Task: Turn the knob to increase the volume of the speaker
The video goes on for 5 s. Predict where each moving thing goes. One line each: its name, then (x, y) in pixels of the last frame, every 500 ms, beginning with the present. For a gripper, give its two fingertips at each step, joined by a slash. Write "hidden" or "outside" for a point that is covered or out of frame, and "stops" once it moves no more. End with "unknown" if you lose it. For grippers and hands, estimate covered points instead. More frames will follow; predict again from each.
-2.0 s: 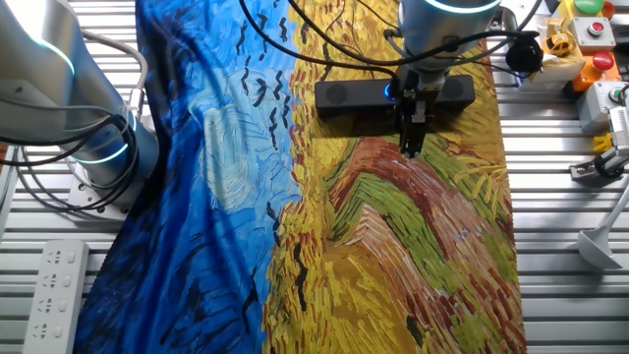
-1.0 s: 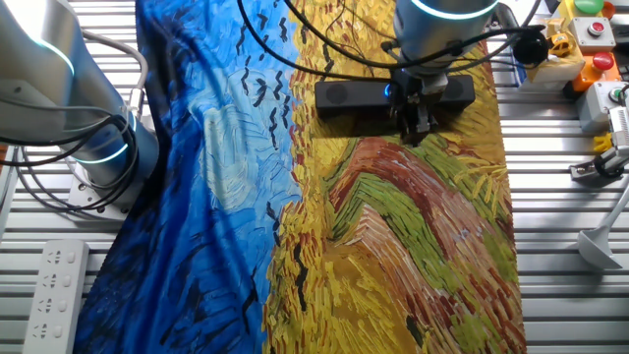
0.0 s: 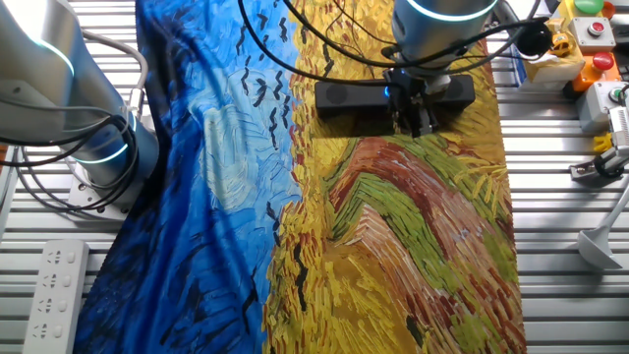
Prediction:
gripper: (400, 128)/(400, 128) (421, 128)/(421, 128) (423, 129)/(423, 129) (424, 122)/(424, 122) (415, 96)/(415, 96) (413, 92)/(413, 92) (410, 90)/(410, 90) (401, 79)/(403, 84) (393, 64)/(404, 89) stops

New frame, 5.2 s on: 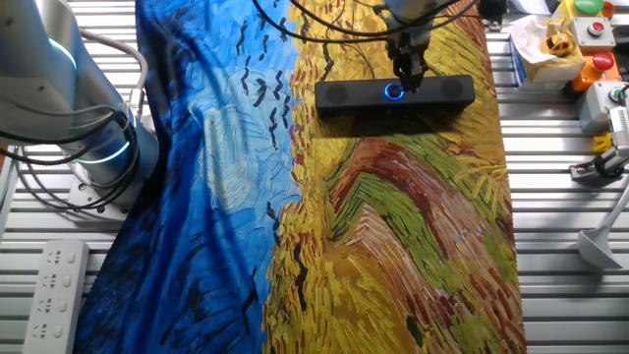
gripper: (394, 63)/(404, 88) (393, 63)/(406, 88) (392, 63)/(405, 88) (393, 63)/(405, 88) (392, 64)/(406, 87) (388, 67)/(411, 85) (385, 72)/(414, 80) (386, 76)/(412, 76) stops

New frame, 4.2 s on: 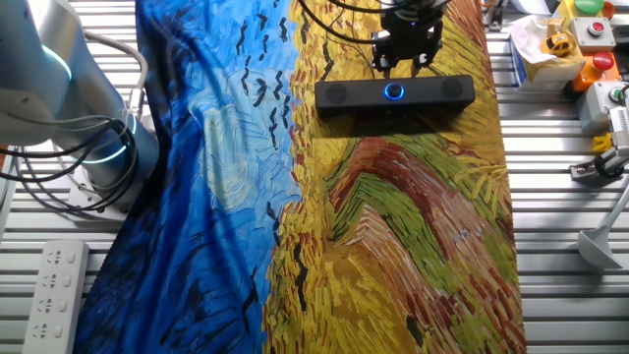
gripper: (389, 78)/(409, 76) (389, 77)/(409, 76) (388, 78)/(408, 76) (385, 86)/(404, 83) (381, 91)/(401, 88) stops

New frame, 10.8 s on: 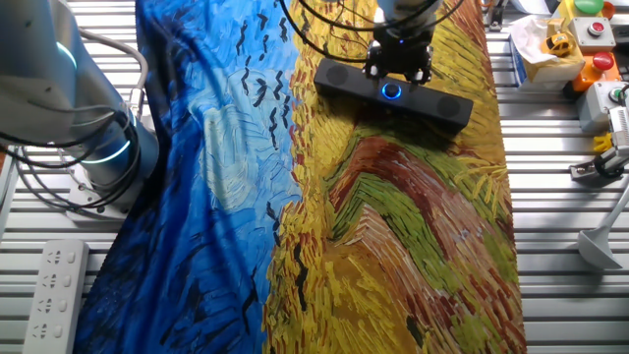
gripper: (379, 88)/(408, 90) (378, 91)/(406, 90) (384, 91)/(399, 92) (386, 90)/(397, 93) (386, 89)/(397, 94) (388, 88)/(395, 95) (390, 87)/(394, 96) (391, 87)/(393, 97) (390, 84)/(395, 100) (386, 80)/(399, 102) (380, 83)/(404, 98)

